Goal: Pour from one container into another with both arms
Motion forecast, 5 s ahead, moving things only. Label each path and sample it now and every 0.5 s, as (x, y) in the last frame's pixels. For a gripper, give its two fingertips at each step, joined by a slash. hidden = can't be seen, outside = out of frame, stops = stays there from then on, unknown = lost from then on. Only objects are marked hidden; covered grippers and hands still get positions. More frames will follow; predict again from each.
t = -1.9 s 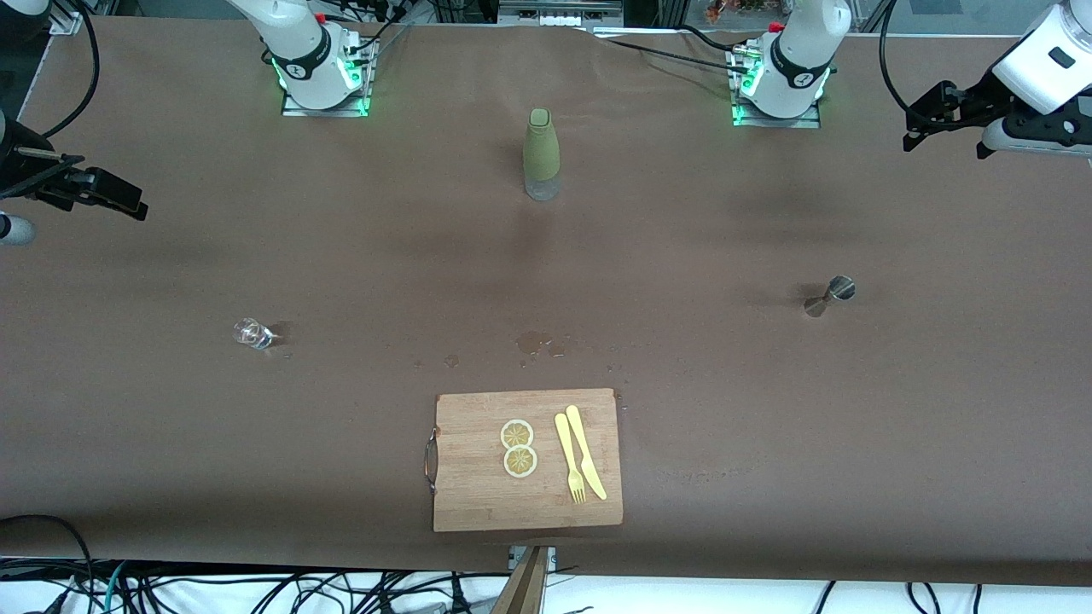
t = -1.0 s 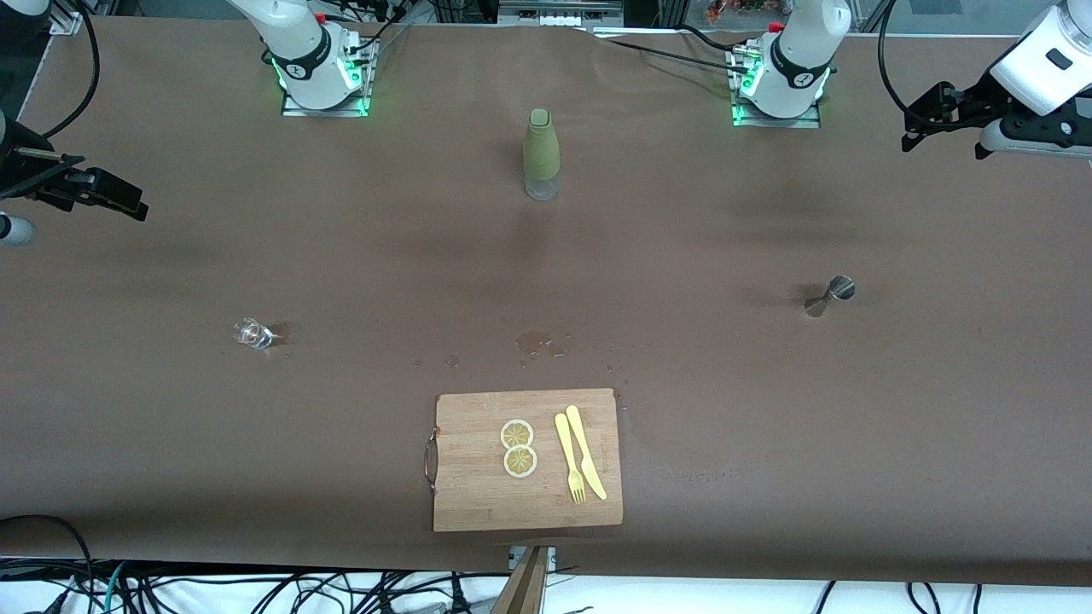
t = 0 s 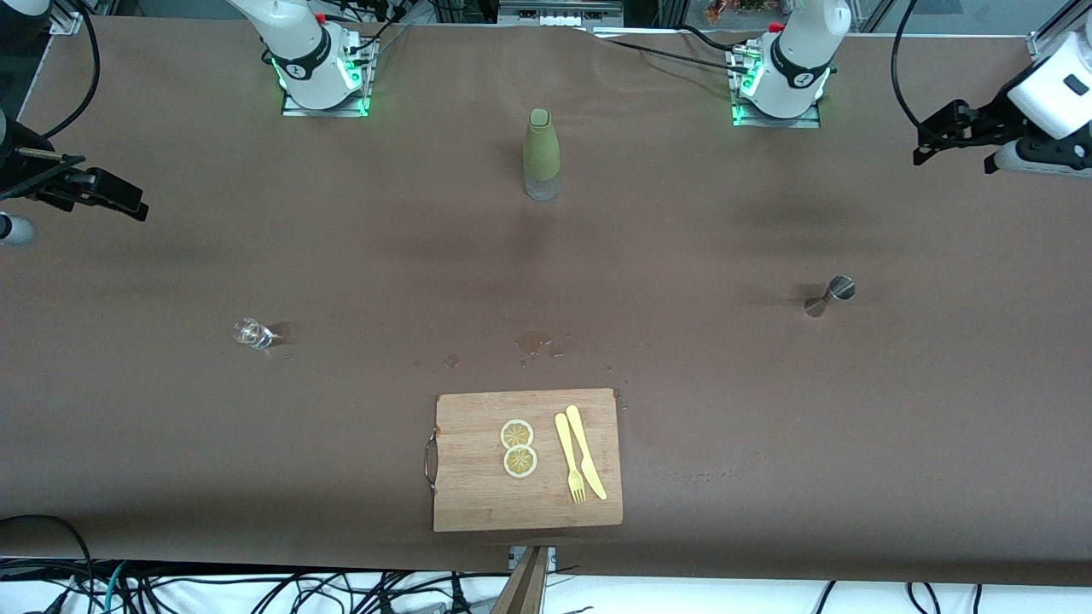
robot's left gripper: (919, 159)/(984, 166) (942, 166)/(1006, 179) (950, 178)/(1010, 199) (962, 200)/(1010, 236) (949, 225)/(980, 269) (935, 235)/(956, 283) (909, 254)/(924, 301) (883, 267)/(897, 312) (854, 274)/(867, 317) (837, 275)/(849, 317) (819, 282)/(832, 324)
robot's right gripper: (73, 205)/(141, 214) (74, 205)/(141, 214) (85, 211)/(152, 215) (94, 227)/(160, 209) (105, 241)/(158, 206) (129, 263)/(159, 218) (153, 295)/(163, 248) (165, 305)/(170, 259) (174, 315)/(180, 269) (175, 317)/(179, 271) (162, 333)/(173, 287)

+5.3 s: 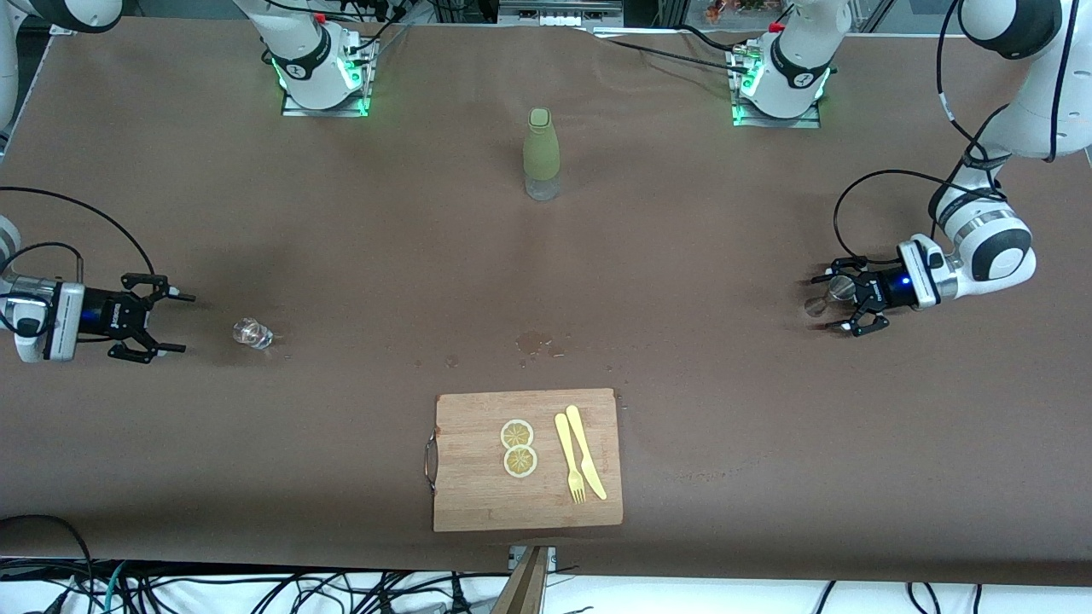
small clear glass cup: (254, 334) (254, 334) (254, 334) (254, 334) (254, 334) (254, 334) (254, 336) (252, 342) (250, 348) (254, 354) (268, 360)
metal jigger: (829, 297) (829, 297) (829, 297) (829, 297) (829, 297) (829, 297) (824, 297) (810, 298) (795, 298) (770, 299) (727, 300)
robot's left gripper: (812, 284)/(825, 326) (806, 280)/(818, 322) (805, 280)/(816, 321) (802, 283)/(814, 323) (802, 284)/(813, 322) (800, 288)/(810, 321) (801, 304)/(803, 309) (800, 302)/(801, 306) (775, 300)/(775, 304) (743, 307)/(743, 311) (696, 309)/(697, 313)
robot's right gripper: (185, 346)/(194, 300) (200, 358)/(210, 312) (212, 359)/(221, 313) (230, 357)/(237, 312) (238, 359)/(244, 314) (249, 360)/(254, 316) (255, 362)/(259, 319) (262, 359)/(266, 326) (262, 359)/(265, 336) (261, 367)/(265, 344) (264, 374)/(267, 349)

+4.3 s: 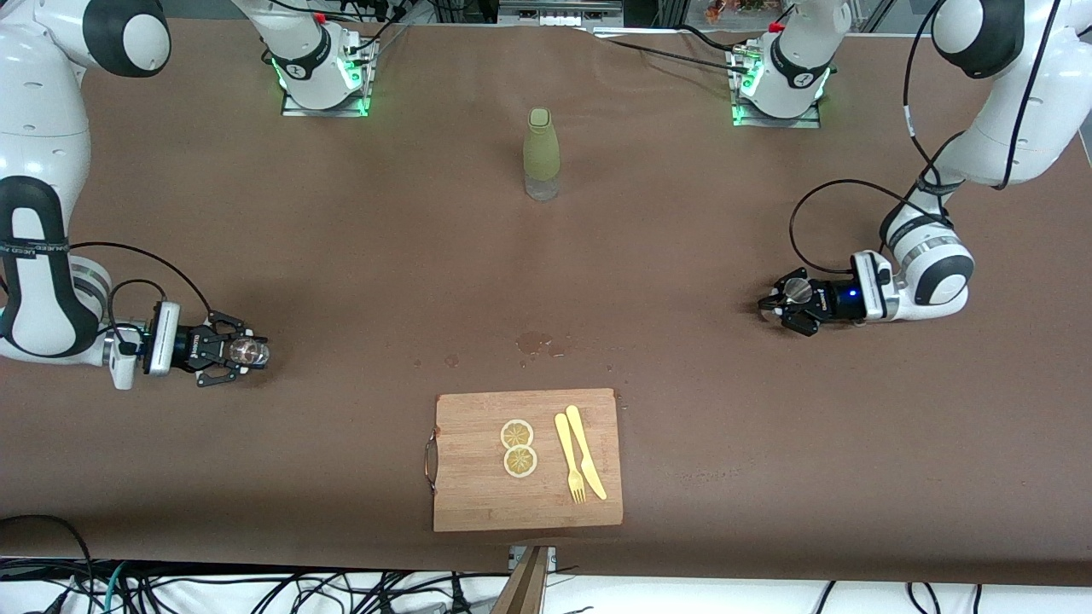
small clear glass cup: (249, 351) (263, 357) (276, 364) (309, 365) (378, 360) (432, 349) (469, 336) hidden hidden hidden hidden
metal jigger: (787, 298) (744, 300) (701, 301) (665, 300) (641, 299) (622, 299) (598, 302) (593, 313) (589, 316) stops
robot's left gripper: (758, 303)/(759, 307) (717, 306)/(717, 310) (670, 309)/(670, 313) (635, 306)/(636, 310) (612, 301)/(612, 306) (597, 304)/(598, 308) (572, 305)/(573, 309) (571, 321)/(572, 325) stops
robot's right gripper: (262, 365)/(265, 341) (262, 371)/(264, 347) (279, 379)/(283, 352) (318, 381)/(326, 354) (382, 377)/(392, 350) (430, 364)/(442, 339) (457, 351)/(469, 327) (481, 339)/(492, 314) (503, 336)/(514, 312) (516, 330)/(525, 306) (526, 325)/(535, 301)

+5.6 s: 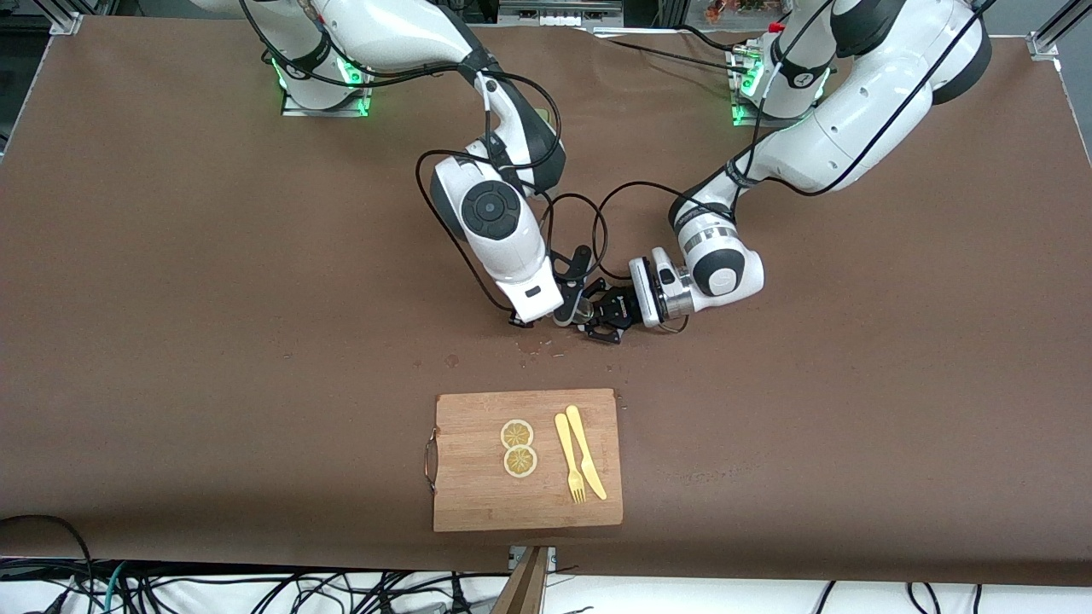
small clear glass cup: hidden hidden hidden hidden hidden hidden hidden hidden hidden (427, 373) (342, 376)
metal jigger: (582, 314) (578, 311) (575, 309) (575, 309) hidden hidden hidden (575, 309) (572, 311) (591, 325) (650, 341)
robot's left gripper: (563, 323)/(564, 327) (561, 322)/(562, 325) (556, 318)/(557, 321) (556, 317)/(556, 321) (556, 317)/(556, 321) (556, 317)/(556, 321) (555, 317)/(556, 321) (556, 317)/(556, 321) (556, 318)/(557, 322) (566, 330)/(567, 334) (622, 354)/(623, 359)
robot's right gripper: (535, 318)/(543, 295) (540, 319)/(549, 296) (540, 321)/(548, 298) (537, 324)/(544, 301) (538, 322)/(544, 300) (540, 321)/(545, 299) (540, 322)/(546, 300) (534, 330)/(543, 308) (512, 356)/(522, 331) (434, 395)/(444, 368) (351, 394)/(357, 367)

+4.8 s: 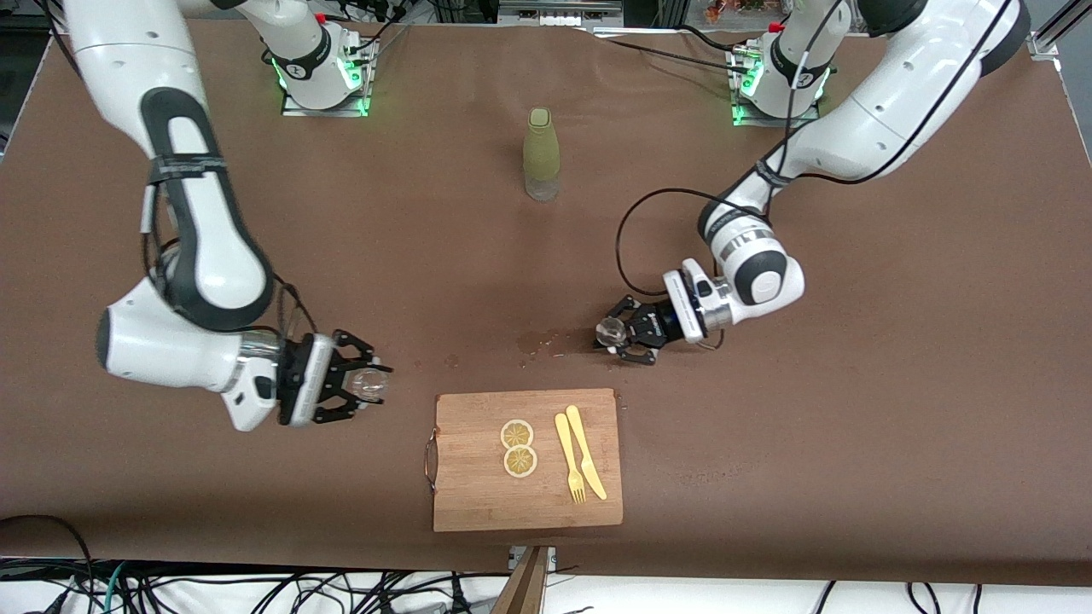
small clear glass cup: (369, 384) (312, 365) (282, 340) (275, 334) stops
metal jigger: (609, 334) (700, 347) (787, 332) (816, 313) (833, 302) stops
robot's left gripper: (591, 346)/(592, 350) (678, 357)/(680, 362) (764, 339)/(765, 344) (816, 314)/(817, 318) (805, 306)/(806, 310) (798, 305)/(799, 309) (797, 305)/(798, 309) (797, 309)/(798, 312) (796, 309)/(797, 313) (796, 301)/(801, 321) (806, 286)/(816, 328)
robot's right gripper: (381, 400)/(389, 373) (326, 381)/(331, 355) (299, 353)/(302, 328) (285, 342)/(288, 319) (281, 344)/(285, 322) (278, 349)/(284, 318) (257, 350)/(265, 307) (205, 336)/(212, 291) (156, 322)/(173, 271) (168, 311)/(204, 264) (178, 296)/(223, 256)

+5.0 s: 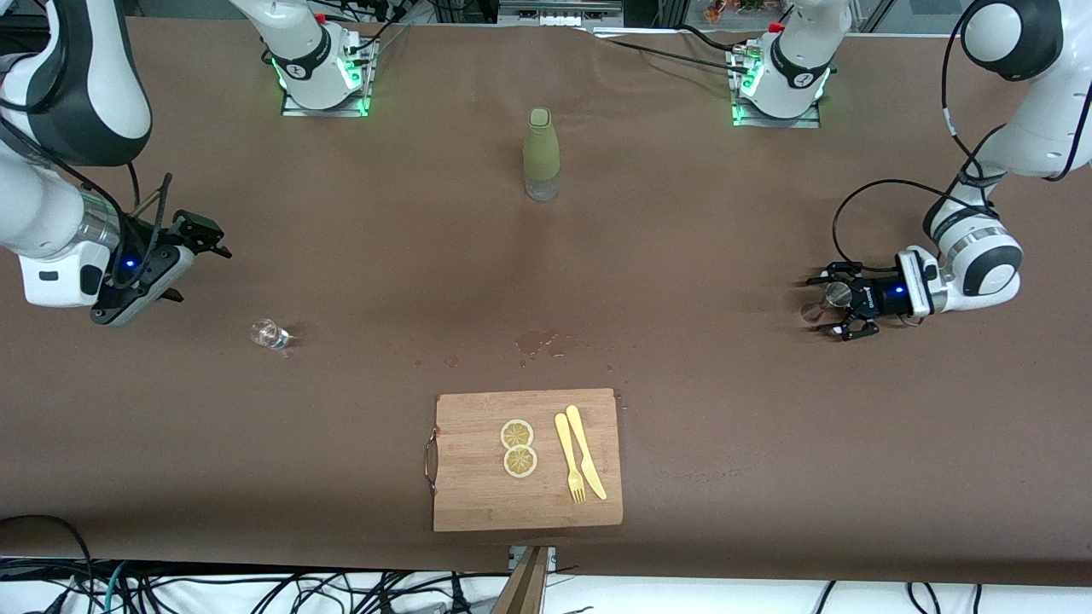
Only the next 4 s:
robot's left gripper: (807, 285)/(817, 328) (832, 281)/(840, 325) (902, 274)/(916, 321) (946, 249)/(967, 299) (922, 215)/(960, 252) (883, 184)/(941, 196) (904, 147)/(966, 155) (905, 123)/(973, 127) (907, 121)/(975, 123)
robot's right gripper: (178, 296)/(223, 256) (162, 265)/(218, 236) (138, 227)/(203, 218) (88, 212)/(158, 212) (54, 199)/(127, 203) (65, 201)/(138, 204) (66, 202)/(140, 205) stops

